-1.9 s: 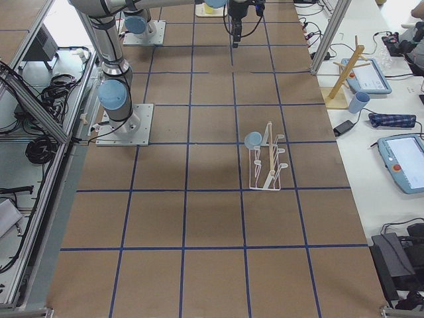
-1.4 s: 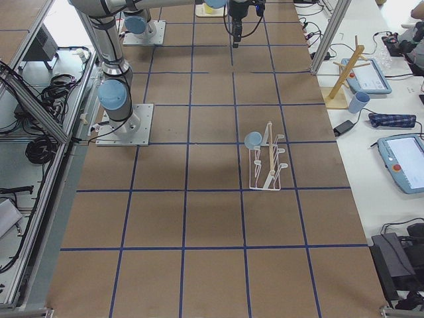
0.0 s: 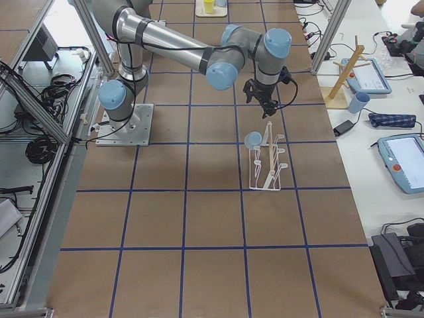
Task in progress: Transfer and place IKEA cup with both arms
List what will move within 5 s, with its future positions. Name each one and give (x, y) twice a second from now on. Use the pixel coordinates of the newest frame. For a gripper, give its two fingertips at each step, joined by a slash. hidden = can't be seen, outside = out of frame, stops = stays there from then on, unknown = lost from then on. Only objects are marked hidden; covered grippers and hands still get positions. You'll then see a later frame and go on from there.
robot's right gripper: (249, 103)/(264, 117) (246, 124)/(261, 138) (248, 127)/(263, 140) (248, 129)/(263, 142) (246, 131)/(261, 144) (248, 132)/(263, 144) (248, 132)/(263, 144) (248, 133)/(263, 145) (249, 134)/(261, 144) (250, 133)/(262, 143) (250, 129)/(261, 138)

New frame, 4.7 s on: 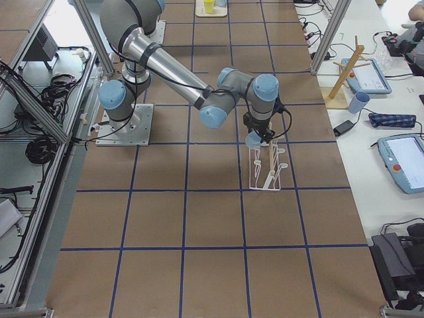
light blue cup: (253, 139) (252, 131) (249, 119) (245, 99) (239, 67) (233, 34) hidden hidden hidden hidden hidden
robot's right gripper: (251, 132)/(262, 141) (249, 125)/(260, 134) (245, 110)/(257, 120) (242, 88)/(254, 98) (239, 54)/(251, 65) (230, 27)/(243, 37) (226, 2)/(239, 10) outside outside outside outside

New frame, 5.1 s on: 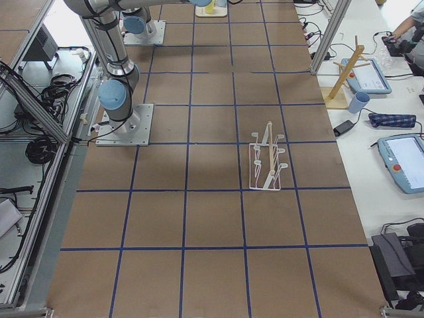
robot's left gripper: outside outside outside outside outside outside outside (227, 1)/(227, 1) outside outside outside
robot's right gripper: outside outside outside outside outside outside/(225, 7) (218, 21)/(229, 39) (231, 36)/(236, 53) (228, 45)/(231, 59) (226, 46)/(226, 60) (226, 45)/(226, 59)

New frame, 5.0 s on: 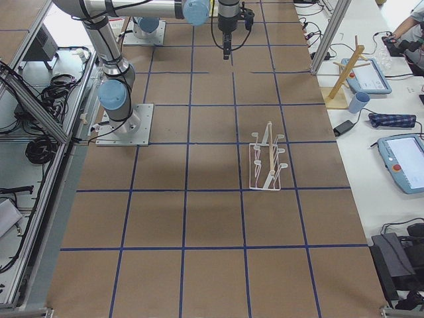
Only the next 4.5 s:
robot's left gripper: outside (223, 2)/(222, 2) (221, 4)/(221, 4) (220, 6)/(219, 6) (220, 3)/(216, 8) outside outside outside outside outside

